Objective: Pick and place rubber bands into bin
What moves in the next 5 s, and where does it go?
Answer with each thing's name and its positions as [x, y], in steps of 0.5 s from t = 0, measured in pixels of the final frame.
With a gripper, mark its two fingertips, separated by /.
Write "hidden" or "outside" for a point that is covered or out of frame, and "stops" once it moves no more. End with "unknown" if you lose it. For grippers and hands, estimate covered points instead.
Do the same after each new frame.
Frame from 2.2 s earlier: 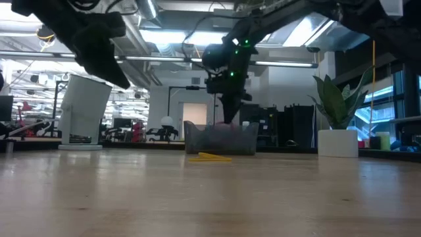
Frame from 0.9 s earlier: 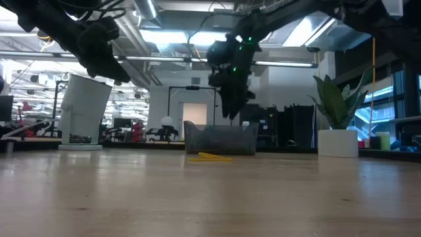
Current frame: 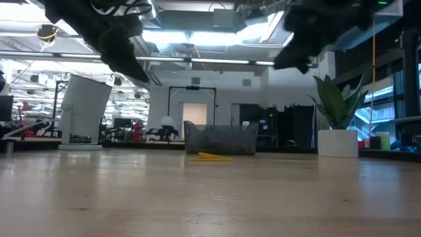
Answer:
yellow rubber band: [210, 157] [210, 157] [210, 157] [210, 157] [210, 157] [210, 158] [219, 140] [220, 101] [216, 116] [215, 130] [217, 137]
robot's left gripper: [147, 81]/[147, 81] [168, 85]/[168, 85] [194, 105]/[195, 105] [209, 121]/[210, 122] [204, 150]/[203, 152] [205, 159]/[204, 159] [219, 126]/[219, 126] [216, 83]/[216, 83] [213, 101]/[213, 101] [211, 117]/[211, 117] [212, 118]/[214, 119]
robot's right gripper: [270, 65]/[270, 70] [321, 76]/[321, 76] [347, 50]/[347, 50] [361, 25]/[361, 25] [359, 38]/[359, 38] [359, 39]/[359, 39] [348, 49]/[348, 49] [339, 53]/[339, 53] stops

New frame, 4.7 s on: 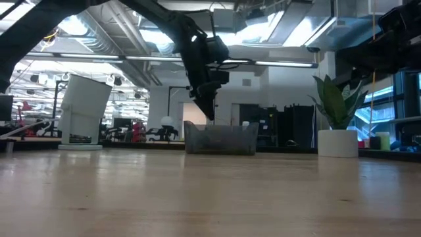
yellow rubber band: [215, 132] [218, 140] stops
robot's left gripper: [212, 118]/[213, 118] [212, 119]/[214, 119] [197, 94]/[198, 93] [182, 84]/[182, 84] [136, 68]/[136, 68] [104, 47]/[104, 47] [104, 51]/[104, 51] [107, 56]/[107, 56] stops

